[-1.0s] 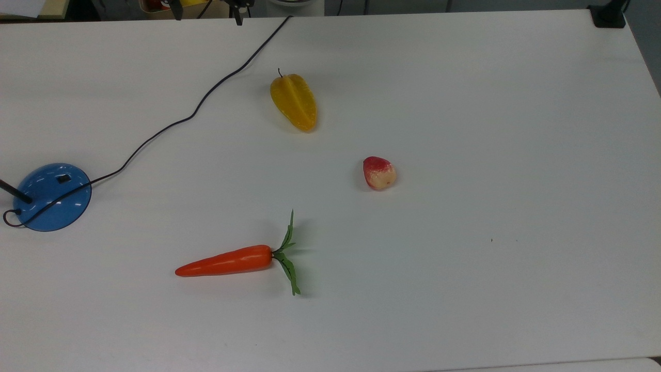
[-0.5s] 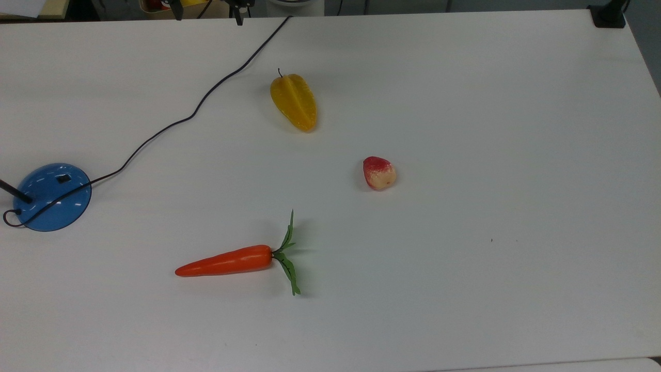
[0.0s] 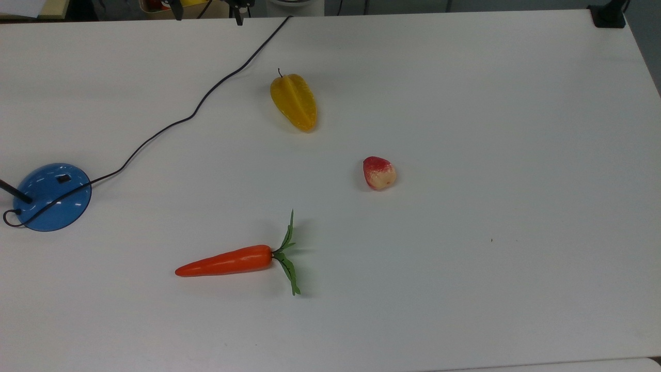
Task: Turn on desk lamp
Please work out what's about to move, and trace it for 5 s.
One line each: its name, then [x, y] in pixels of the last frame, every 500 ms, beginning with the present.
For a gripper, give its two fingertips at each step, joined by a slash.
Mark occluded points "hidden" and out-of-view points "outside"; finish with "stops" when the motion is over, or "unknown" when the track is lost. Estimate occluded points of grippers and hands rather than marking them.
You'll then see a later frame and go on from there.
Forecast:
gripper: [182, 15]/[237, 19] [181, 20]/[234, 25] [150, 61]/[159, 63] [95, 82]/[95, 82] [56, 108]/[57, 109] [44, 120]/[45, 121] [45, 140]/[45, 141] [49, 153]/[49, 153] [53, 166]/[54, 166] [59, 175]/[59, 176] [60, 178]/[60, 179]

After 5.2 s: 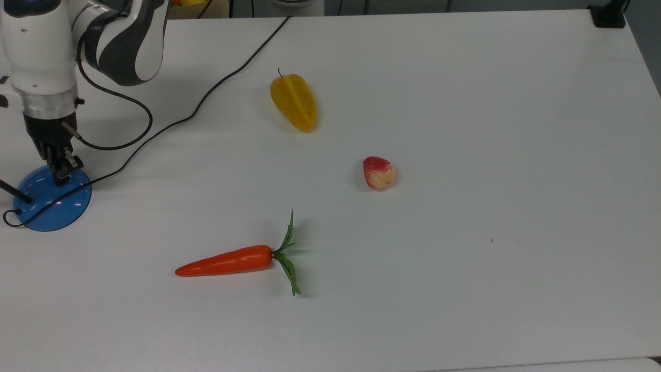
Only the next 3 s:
gripper: [62, 182]/[62, 182] [62, 182]/[62, 182] [62, 183]/[62, 184] [61, 185]/[62, 185] [72, 171]/[72, 171] [156, 121]/[157, 121] [212, 67]/[225, 69]

